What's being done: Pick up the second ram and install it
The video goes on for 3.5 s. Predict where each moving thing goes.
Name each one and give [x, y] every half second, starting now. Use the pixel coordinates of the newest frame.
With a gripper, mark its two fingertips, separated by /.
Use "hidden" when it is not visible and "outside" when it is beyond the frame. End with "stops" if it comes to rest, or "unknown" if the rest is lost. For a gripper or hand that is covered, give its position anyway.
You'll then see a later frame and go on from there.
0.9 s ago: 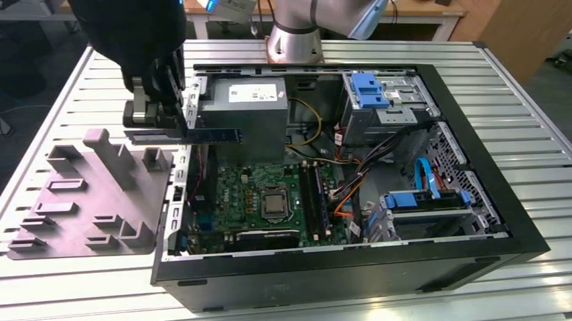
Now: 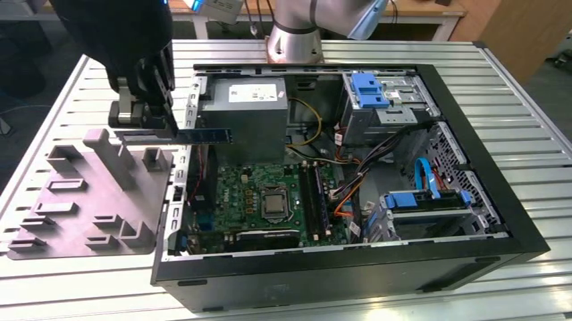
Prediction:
RAM stick: [173, 136] [168, 137] [162, 137] [157, 137] [151, 138] [145, 138] [140, 138] [134, 138]
gripper: [171, 142]/[171, 143] [166, 142]/[165, 143] [160, 142]/[160, 144] [155, 143]/[155, 144] [149, 143]/[149, 144] [144, 143]/[144, 144] [139, 143]/[138, 145] [133, 144]/[133, 145]

